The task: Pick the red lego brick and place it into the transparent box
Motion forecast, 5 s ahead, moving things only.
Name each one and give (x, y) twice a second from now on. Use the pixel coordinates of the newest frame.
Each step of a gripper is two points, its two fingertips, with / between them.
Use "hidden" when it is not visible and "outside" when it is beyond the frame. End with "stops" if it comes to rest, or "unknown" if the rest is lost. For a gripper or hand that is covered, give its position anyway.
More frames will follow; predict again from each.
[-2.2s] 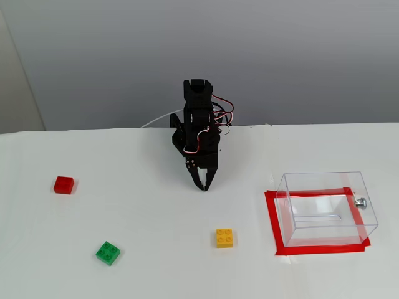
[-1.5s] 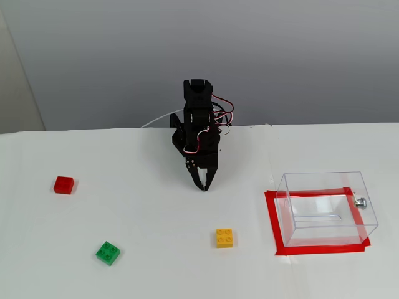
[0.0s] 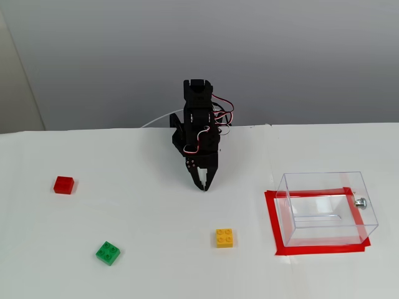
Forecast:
black robot gripper: (203, 190)/(206, 191) (194, 190)/(197, 191) (185, 190)/(188, 192) (170, 188)/(173, 190) (139, 183)/(141, 186) (106, 180)/(107, 182) (76, 177)/(77, 179) (69, 179)/(70, 181) (64, 180)/(64, 182) (64, 181)/(64, 183) (62, 173)/(59, 189)

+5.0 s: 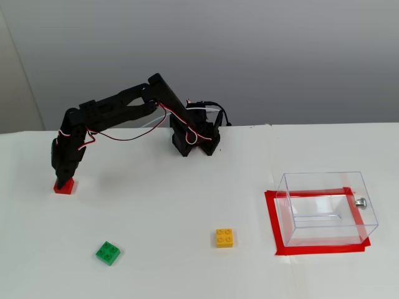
red lego brick: (64, 185) (64, 185) (64, 185) (64, 185) (64, 186) (64, 188) (65, 181) (83, 175) (111, 173) (191, 176) (275, 164)
black robot gripper: (62, 173)/(59, 189) (62, 177)/(60, 193) (63, 180)/(61, 197) (62, 180)/(61, 197) (62, 183)/(62, 196) (63, 185)/(63, 196) (64, 178)/(65, 190) (79, 171)/(87, 184) (103, 167)/(121, 181) (177, 180)/(203, 181) (263, 173)/(282, 159)

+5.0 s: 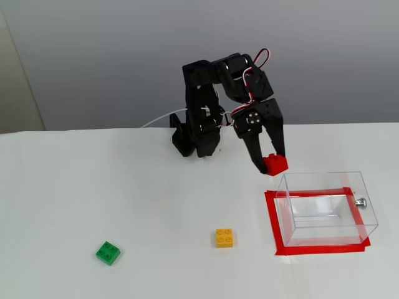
red lego brick: (275, 164) (291, 169) (307, 174) (324, 179) (329, 186) (330, 208) (330, 228) (334, 220) (337, 214) stops
black robot gripper: (263, 173)/(282, 159) (282, 178)/(298, 164) (301, 183)/(313, 169) (320, 189)/(328, 174) (326, 195)/(333, 181) (326, 199)/(334, 183) (325, 200)/(332, 183) (322, 189)/(327, 181) (311, 175)/(314, 173) (267, 146)/(271, 145) (228, 137)/(232, 137)

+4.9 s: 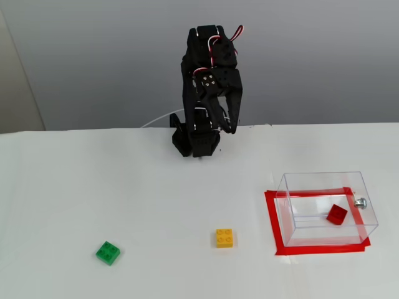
black robot gripper: (229, 133)/(234, 133) (221, 153)/(225, 153) (213, 173)/(217, 173) (205, 192)/(209, 193) (204, 194)/(208, 195) (203, 196)/(207, 197) (203, 190)/(206, 191) stops

